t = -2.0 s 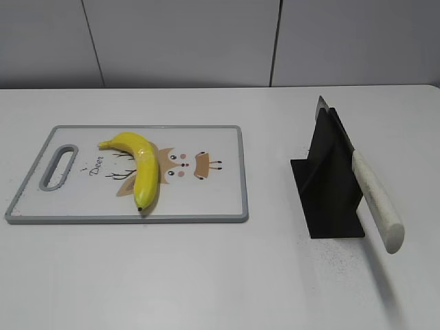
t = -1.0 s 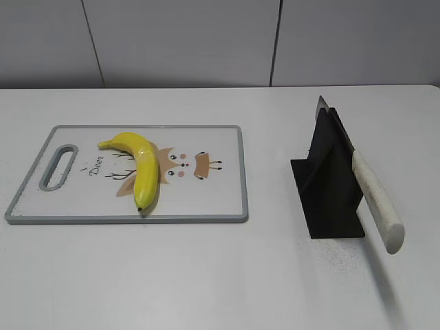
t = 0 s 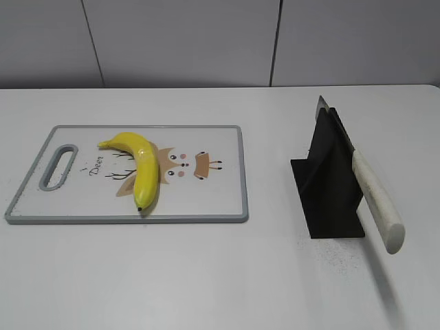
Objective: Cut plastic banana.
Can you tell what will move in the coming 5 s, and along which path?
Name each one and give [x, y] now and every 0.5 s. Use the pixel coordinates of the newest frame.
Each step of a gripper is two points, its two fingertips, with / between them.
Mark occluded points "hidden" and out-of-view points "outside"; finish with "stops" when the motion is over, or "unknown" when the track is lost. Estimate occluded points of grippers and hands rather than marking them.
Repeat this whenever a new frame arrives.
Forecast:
white-handled knife: [355, 165] [355, 165] [355, 165] [355, 165] [365, 149] [385, 98] [367, 32] [297, 19] [239, 72] [180, 94] [155, 93]
robot's left gripper: outside outside outside outside outside outside outside outside outside [75, 37]/[69, 79] [88, 80]/[80, 113]
robot's right gripper: outside outside [370, 198]/[407, 192] [362, 223]/[377, 222] [368, 202]/[383, 202] [415, 150]/[431, 150] [419, 83]/[432, 78] [333, 48]/[342, 42] [296, 103]/[300, 96] [250, 101]/[249, 93] [225, 102]/[224, 94]

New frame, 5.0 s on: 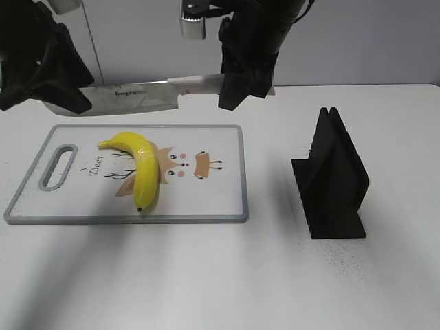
white-handled knife: [155, 93] [160, 95] [166, 117] [170, 145] [170, 137] [161, 102] [157, 91] [163, 85] [194, 53] [234, 9] [299, 26]
robot's left gripper: [88, 80]/[80, 113] [93, 104]/[93, 105] [101, 123]/[101, 123] [115, 156]/[115, 158] [113, 149]/[113, 151] [97, 113]/[97, 115] [91, 98]/[91, 100] [98, 56]/[111, 94] [14, 16]/[52, 28] outside outside
robot's right gripper: [225, 102]/[224, 94] [230, 101]/[229, 93] [228, 120]/[228, 112] [225, 162]/[226, 154] [225, 151]/[225, 144] [219, 113]/[221, 105] [219, 97]/[221, 87] [215, 96]/[217, 89] [232, 82]/[237, 76] [251, 26]/[261, 23] [319, 49]/[332, 45]

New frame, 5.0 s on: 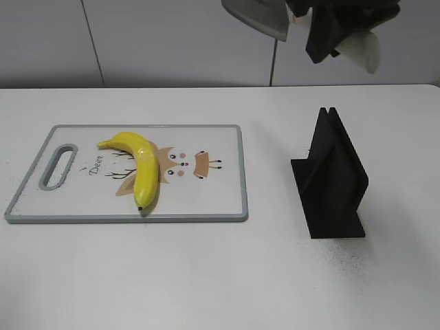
white-handled knife: [296, 22] [335, 76] [357, 112] [374, 129] [373, 131] [367, 135] [360, 139] [353, 149] [353, 155] stops
robot's right gripper: [314, 48]/[327, 44] [354, 103]/[368, 100] [370, 144]/[384, 143] [383, 162]/[399, 162] [383, 166]/[398, 166] [381, 162]/[396, 162] [367, 170]/[382, 169] [361, 181]/[375, 181] [344, 172]/[400, 169] [439, 199]/outside outside

